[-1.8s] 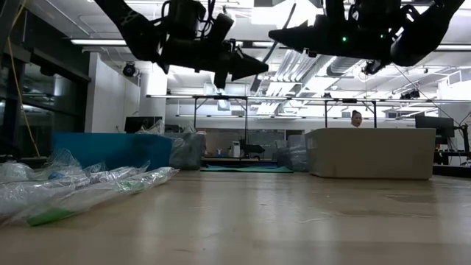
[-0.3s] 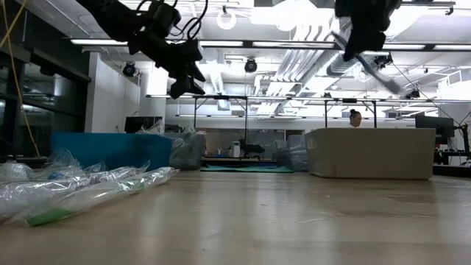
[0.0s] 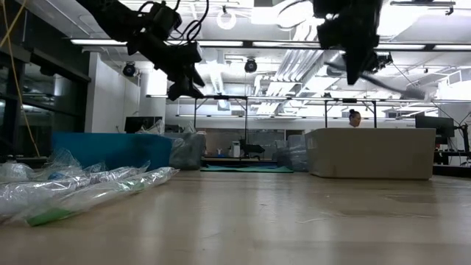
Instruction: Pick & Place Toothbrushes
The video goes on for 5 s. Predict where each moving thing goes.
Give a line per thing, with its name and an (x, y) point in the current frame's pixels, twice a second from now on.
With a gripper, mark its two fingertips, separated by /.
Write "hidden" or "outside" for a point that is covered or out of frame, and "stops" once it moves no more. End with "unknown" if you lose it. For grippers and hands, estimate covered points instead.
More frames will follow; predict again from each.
wrapped blue toothbrush: (377, 81) (350, 121) hidden hidden hidden hidden hidden hidden hidden hidden hidden
wrapped toothbrush: (10, 173) (10, 173) (10, 173) (10, 173) (10, 173) (10, 173) (10, 173) (12, 171) (16, 167) (20, 164) (79, 122)
robot's left gripper: (203, 86)/(202, 98) (206, 88)/(205, 98) (204, 92)/(202, 102) (196, 90)/(192, 97) (170, 110)/(154, 111) (123, 114)/(83, 115) (75, 148)/(21, 151) (66, 168)/(26, 173) (68, 171)/(37, 177) (50, 174)/(49, 174) (98, 107)/(98, 107)
robot's right gripper: (352, 81)/(352, 82) (350, 117)/(350, 118) (351, 117)/(352, 121) (349, 89)/(350, 95) (363, 77)/(361, 86) (392, 58)/(384, 70) (407, 7)/(394, 28) outside/(395, 9) outside/(395, 16) outside/(396, 17) outside/(385, 22)

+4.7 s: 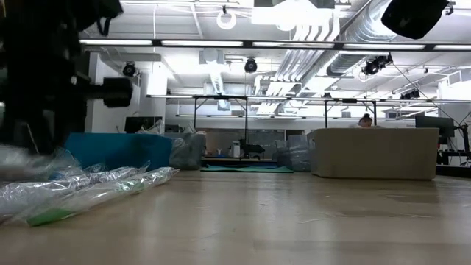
wrapped toothbrush: (22, 162) (117, 96) (212, 29) (232, 16) (233, 15) (233, 24) (234, 35) (221, 44) (200, 52) (198, 55) (197, 54)
robot's left gripper: (55, 161)/(55, 161) (157, 66)/(157, 66) (224, 19)/(224, 19) (230, 19)/(230, 19) (236, 6)/(236, 6) (236, 4)/(236, 4) (232, 8)/(228, 16) (178, 47)/(172, 57) (163, 68)/(161, 77) (182, 69)/(181, 73) (198, 71)/(198, 74)
robot's right gripper: outside/(396, 18) (365, 10)/(352, 27) (283, 54)/(279, 48) (254, 9)/(256, 8) outside outside outside (230, 18)/(231, 18) (196, 45)/(197, 45) (201, 41)/(201, 42) (200, 37)/(200, 37)

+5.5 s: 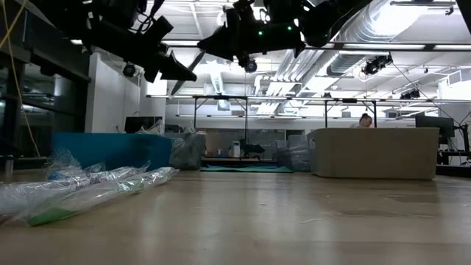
wrapped toothbrush: (193, 66) (185, 89) (177, 114) (177, 131) (183, 138) (191, 136) (199, 136) stops
robot's left gripper: (195, 78)/(195, 79) (179, 102)/(178, 103) (173, 123)/(172, 124) (170, 142)/(168, 142) (172, 152)/(168, 153) (179, 133)/(167, 138) (178, 125)/(172, 128) (214, 116)/(209, 122) (217, 128)/(211, 138) (215, 131)/(211, 139) (213, 136)/(212, 136)
robot's right gripper: (200, 43)/(202, 46) (234, 47)/(239, 56) (264, 55)/(265, 65) (268, 59)/(269, 69) (268, 59)/(269, 69) (271, 61)/(272, 71) (273, 64)/(274, 73) stops

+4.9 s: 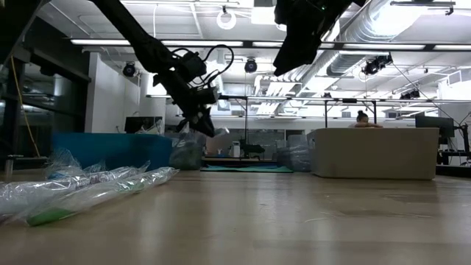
wrapped toothbrush: (203, 137) (195, 133) (188, 131) (184, 131) (180, 132) (179, 134) (177, 138) stops
robot's left gripper: (213, 135)/(212, 137) (210, 131)/(210, 131) (197, 127)/(197, 127) (184, 131)/(184, 131) (181, 137)/(181, 137) (186, 140)/(182, 141) (185, 123)/(175, 125) (162, 101)/(158, 101) (125, 87)/(121, 86) (81, 97)/(73, 96) (50, 117)/(6, 113)
robot's right gripper: (275, 66)/(277, 75) (275, 66)/(277, 75) (275, 66)/(277, 75) (275, 66)/(277, 75) (275, 66)/(277, 75) (277, 67)/(278, 76) (282, 67)/(282, 76) (295, 56)/(296, 65) (325, 37)/(317, 50) (362, 28)/(345, 45) (384, 7)/(369, 25)

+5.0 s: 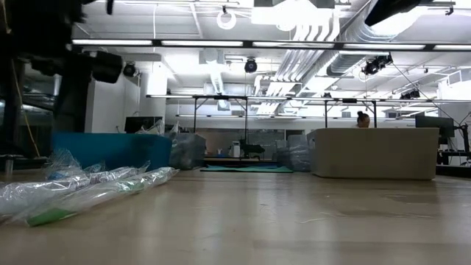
wrapped toothbrush: hidden hidden hidden hidden (66, 83) (161, 59) (256, 34) (277, 29) (279, 35) (287, 54) (298, 97)
robot's left gripper: (50, 117)/(6, 113) outside outside outside (176, 72)/(174, 73) (269, 29)/(269, 29) (275, 45)/(275, 46) (278, 41)/(278, 41) (278, 45)/(277, 46) (261, 57)/(259, 65) (232, 90)/(228, 97)
robot's right gripper: (384, 7)/(369, 25) (376, 7)/(363, 23) (376, 7)/(363, 23) (376, 6)/(364, 23) (348, 27)/(342, 35) (314, 28)/(316, 30) (278, 13)/(282, 17) (274, 17)/(275, 22) (270, 26)/(270, 26) (280, 52)/(281, 52) (293, 98)/(293, 98)

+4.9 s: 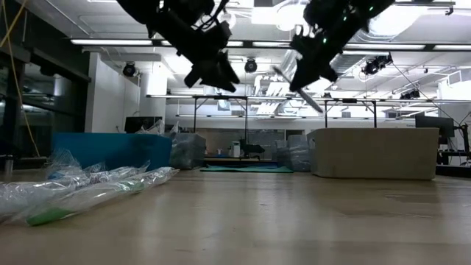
wrapped toothbrush: (298, 90) (297, 124) (303, 138) (300, 143) stops
robot's left gripper: (237, 84)/(233, 92) (226, 97)/(221, 103) (224, 99)/(220, 104) (216, 90)/(212, 95) (174, 92)/(165, 92) (109, 91)/(84, 87) (15, 122)/outside outside outside outside outside
robot's right gripper: (291, 87)/(291, 88) (296, 127)/(297, 127) (307, 141)/(308, 142) (307, 131)/(316, 134) (311, 90)/(318, 96) (330, 73)/(333, 80) (337, 59)/(335, 67) (339, 50)/(335, 60) stops

